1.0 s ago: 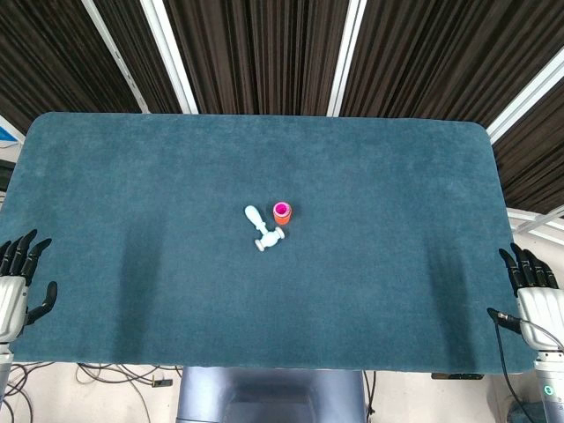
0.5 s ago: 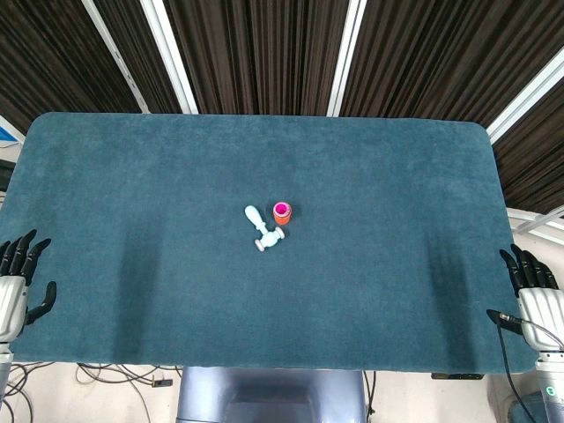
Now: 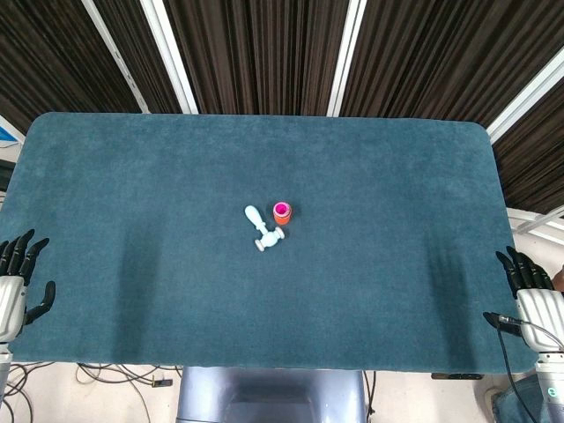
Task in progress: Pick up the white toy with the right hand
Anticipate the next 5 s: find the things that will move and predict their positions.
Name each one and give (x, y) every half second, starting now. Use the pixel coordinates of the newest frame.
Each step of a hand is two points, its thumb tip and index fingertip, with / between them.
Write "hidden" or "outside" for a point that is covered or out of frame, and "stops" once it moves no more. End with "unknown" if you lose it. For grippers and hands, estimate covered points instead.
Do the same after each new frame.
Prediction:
white toy hammer: (264, 229) (264, 229) (264, 229) (264, 229) (264, 229) (264, 229) (264, 229) (264, 230) (268, 237) (273, 241) (295, 230)
orange and pink nested cups: (282, 213) (282, 213) (282, 213) (282, 213) (282, 213) (282, 213) (281, 212) (280, 212) (283, 213) (293, 215) (295, 215)
left robot hand: (51, 282)/(48, 239) (51, 283)/(47, 240) (47, 283)/(42, 240) (41, 279)/(34, 236) (40, 277)/(33, 235) (40, 277)/(33, 234) (40, 276)/(31, 234) (37, 275)/(28, 234) (35, 275)/(25, 233) stops
right robot hand: (484, 314)/(496, 252) (471, 306)/(482, 241) (415, 275)/(410, 209) (337, 265)/(324, 206) (297, 267)/(285, 218) (290, 263)/(276, 221) (284, 260)/(270, 223) (280, 263)/(265, 226) (275, 265)/(262, 231) (272, 262)/(264, 235) (291, 255)/(287, 226)
human hand: (558, 287)/(553, 281) (555, 287)/(547, 280) (552, 282)/(542, 279) (549, 281)/(538, 280) (545, 283)/(535, 282) (545, 278)/(536, 277) (548, 272)/(538, 271) (550, 267)/(541, 267) (548, 268)/(539, 267) stops

